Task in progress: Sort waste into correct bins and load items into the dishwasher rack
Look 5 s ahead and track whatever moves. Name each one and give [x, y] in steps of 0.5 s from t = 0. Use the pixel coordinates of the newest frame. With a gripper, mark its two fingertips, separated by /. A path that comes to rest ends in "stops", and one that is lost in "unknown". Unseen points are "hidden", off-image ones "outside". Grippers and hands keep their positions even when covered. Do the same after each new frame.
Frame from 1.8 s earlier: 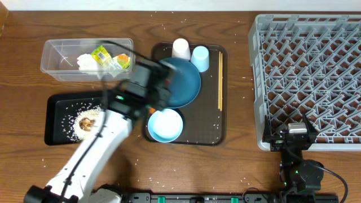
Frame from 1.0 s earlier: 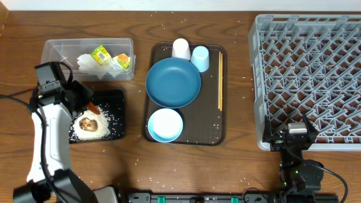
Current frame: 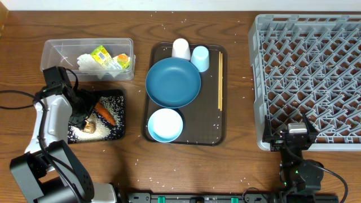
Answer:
robot's left gripper: [87, 119]/[97, 101] [96, 114]/[106, 97] [89, 106]/[107, 88] [62, 131]/[75, 103] stops
robot's right gripper: [266, 115]/[299, 112] [266, 115]/[299, 112] [266, 115]/[299, 112] [266, 115]/[299, 112] [265, 114]/[298, 110] [241, 138]/[254, 117] [256, 134]/[267, 112] [247, 71]/[269, 66] [208, 57]/[239, 56] [204, 73]/[223, 73] [210, 76]/[225, 77]

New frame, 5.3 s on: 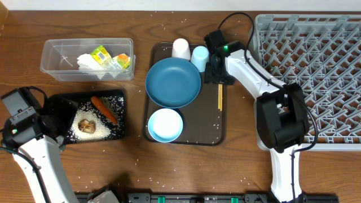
wooden chopstick: [219, 80] [219, 80] [217, 82] [215, 84] [229, 75] [255, 59] [267, 60] [265, 66] stops
robot's right gripper: [209, 79]/[223, 80] [208, 80]/[220, 81] [207, 82]/[218, 82] [213, 85]/[213, 85] [231, 61]/[231, 61] [278, 44]/[278, 44] [261, 53]/[281, 52] [234, 56]/[255, 55] [202, 82]/[224, 81] [202, 86]/[223, 85] [200, 81]/[220, 81]

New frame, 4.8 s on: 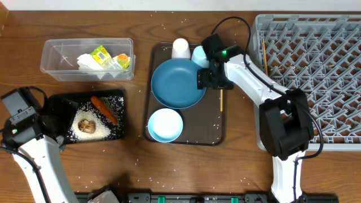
wooden chopstick: [222, 82] [222, 82] [222, 82] [222, 82] [222, 82] [221, 83] [220, 84] [217, 85] [227, 79] [259, 49] [273, 51]
robot's right gripper: [201, 85]/[220, 85] [204, 68]/[225, 68] [209, 78]/[223, 78] [209, 79]/[223, 79] [210, 81]/[224, 81] [209, 85]/[222, 85] [212, 87]/[220, 87] [215, 87]/[215, 87] [224, 86]/[224, 86] [281, 43]/[281, 43] [270, 51]/[281, 51]

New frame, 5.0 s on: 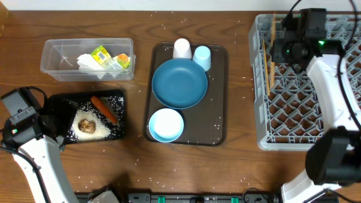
wooden chopstick: [273, 51] [265, 67] hidden [265, 67] stops
light blue bowl: [166, 125] [166, 125] [166, 125] [166, 125] [166, 125] [166, 125] hidden hidden [159, 122] [183, 103] [240, 67]
robot's right gripper: [270, 51]/[281, 51] [259, 57]/[280, 57] [207, 66]/[228, 60] [176, 98]/[192, 91] [156, 119]/[173, 110] [147, 135]/[163, 125] [155, 132]/[159, 129] [150, 131]/[150, 131] [140, 131]/[140, 131] [158, 106]/[158, 106] [227, 64]/[227, 64]

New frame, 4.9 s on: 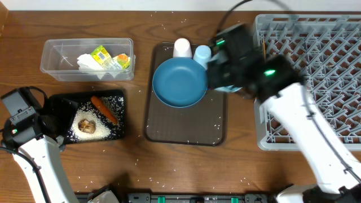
light blue bowl: [227, 73] [292, 42] [315, 43] [317, 41] [317, 42] [313, 41] [314, 40] [321, 45] [322, 54] [322, 58] [322, 58]
robot's right gripper: [212, 72]/[212, 72] [286, 38]/[286, 38] [314, 36]/[314, 36] [319, 36]/[319, 36] [316, 38]/[316, 38] [315, 34]/[315, 34] [313, 37]/[313, 37] [327, 41]/[327, 41] [337, 41]/[343, 55] [337, 15]/[356, 26] [192, 49]/[219, 40]

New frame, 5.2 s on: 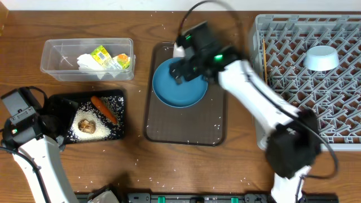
dark blue plate: [180, 82] [180, 82] [180, 82] [184, 82] [213, 79] [259, 76] [298, 72] [302, 67] [307, 67] [316, 71] [328, 78]
robot's right gripper: [171, 74]/[194, 62] [158, 106]/[174, 90] [162, 111]/[173, 99] [167, 99]/[167, 99] [154, 94]/[154, 94] [220, 56]/[220, 56] [297, 61]/[297, 61] [306, 57]/[306, 57] [309, 61]/[309, 61] [319, 64]/[319, 66] [336, 79]/[344, 94]

